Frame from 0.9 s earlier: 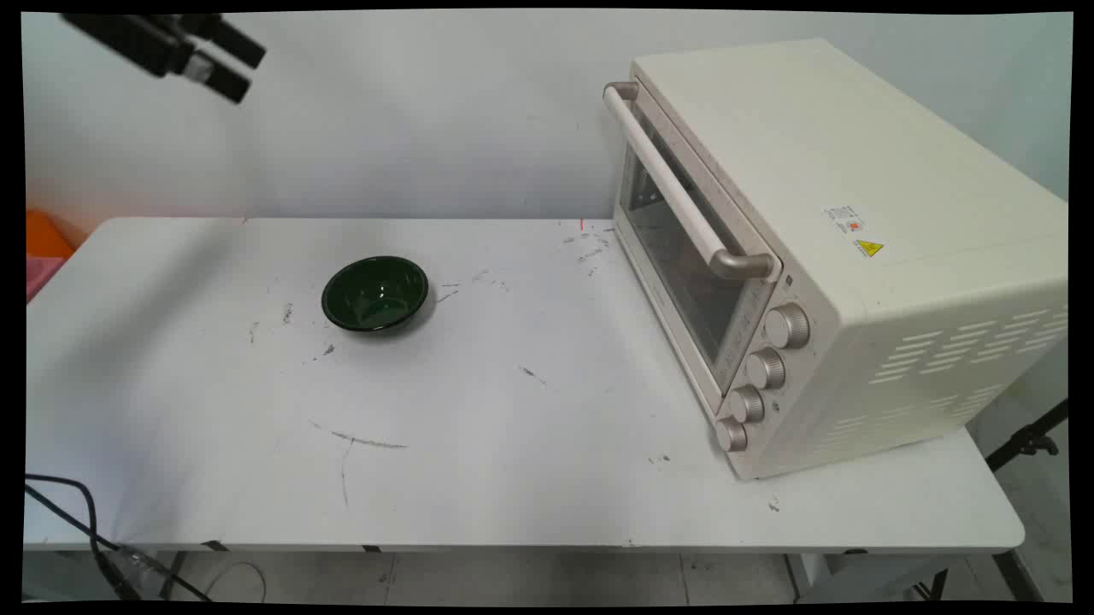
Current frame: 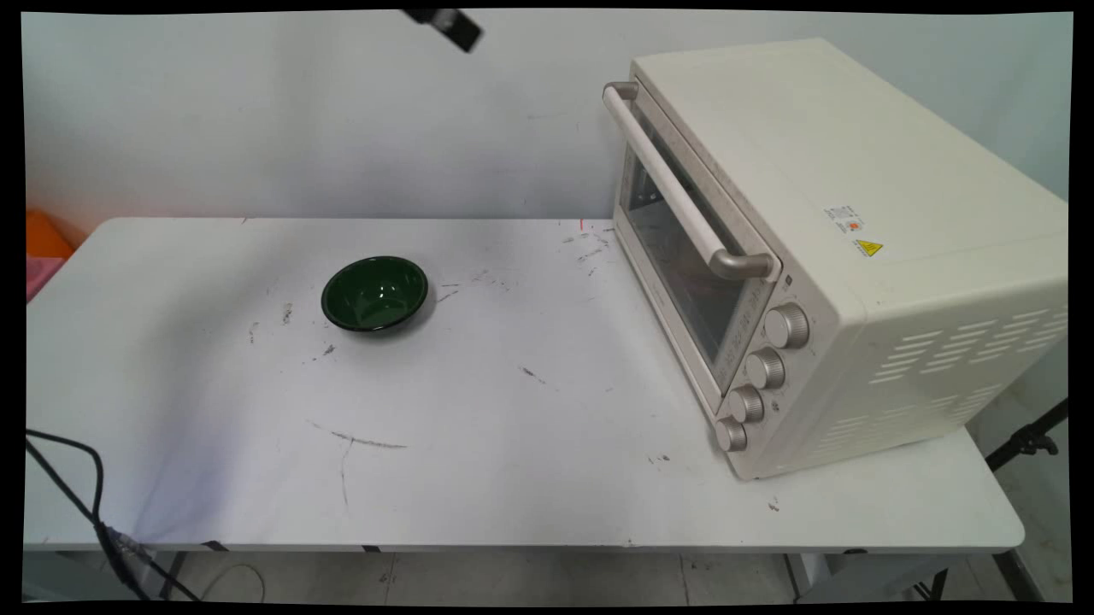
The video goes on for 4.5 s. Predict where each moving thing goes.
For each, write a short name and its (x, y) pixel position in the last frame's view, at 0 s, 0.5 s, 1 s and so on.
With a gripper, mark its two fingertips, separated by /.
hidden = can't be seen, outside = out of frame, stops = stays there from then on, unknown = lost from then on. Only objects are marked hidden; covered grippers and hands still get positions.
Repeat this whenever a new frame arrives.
glass oven door with handle: (687, 249) (687, 249) (687, 249) (687, 249) (687, 249) (686, 250) (674, 252) (652, 258) (628, 268) (608, 280)
black robot gripper: (473, 43)/(477, 32) (565, 78)/(567, 68) (636, 125)/(632, 108) (669, 146)/(661, 130) (682, 156)/(672, 141) (684, 177)/(674, 162) (662, 194)/(654, 177) (625, 215)/(619, 199) (590, 237)/(584, 222) (557, 257)/(552, 243)

